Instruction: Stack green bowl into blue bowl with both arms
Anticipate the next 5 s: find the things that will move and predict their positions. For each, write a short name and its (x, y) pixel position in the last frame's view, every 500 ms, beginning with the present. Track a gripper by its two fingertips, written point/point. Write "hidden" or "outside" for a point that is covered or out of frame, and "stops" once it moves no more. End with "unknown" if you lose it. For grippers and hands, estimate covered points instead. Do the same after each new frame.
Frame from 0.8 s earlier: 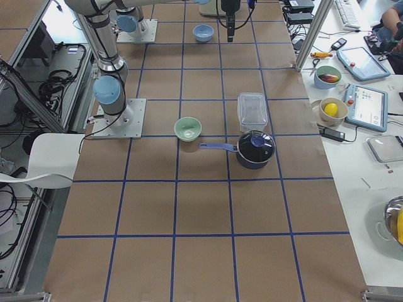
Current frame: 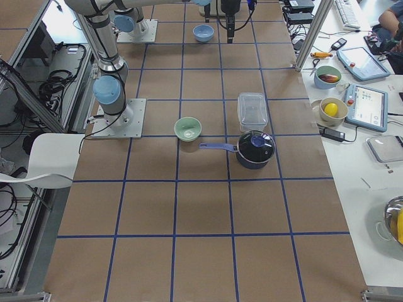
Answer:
blue bowl: (203, 33) (203, 34) (203, 34) (208, 38) (218, 46) (220, 51) (220, 56) (220, 60) stops
green bowl: (188, 129) (188, 129) (188, 129) (188, 129) (188, 129) (188, 129) (188, 129) (188, 129) (197, 117) (206, 106) (217, 86)
left gripper: (207, 23)/(207, 20) (206, 30)/(206, 28) (204, 38)/(204, 36) (208, 46)/(208, 44) (218, 54)/(218, 52) (223, 43)/(223, 41) (227, 27)/(227, 24) (230, 10)/(230, 8) outside outside outside
right gripper: (230, 43)/(230, 40) (229, 46)/(229, 42) (227, 48)/(227, 44) (225, 60)/(225, 56) (221, 84)/(222, 79) (210, 103)/(211, 99) (198, 122)/(199, 117) (186, 141)/(187, 136) (195, 129)/(196, 126) (204, 118)/(205, 114) (214, 96)/(215, 93)

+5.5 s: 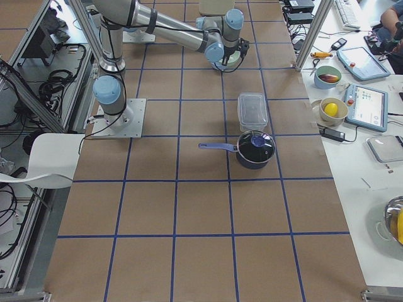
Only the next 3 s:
green bowl: (229, 57) (224, 58) (221, 59) stops
right gripper: (225, 65)/(226, 62) (223, 65)/(224, 62) (223, 65)/(223, 62) (225, 64)/(226, 59) (224, 57)/(224, 53) (222, 51)/(222, 47) (221, 47)/(221, 43)

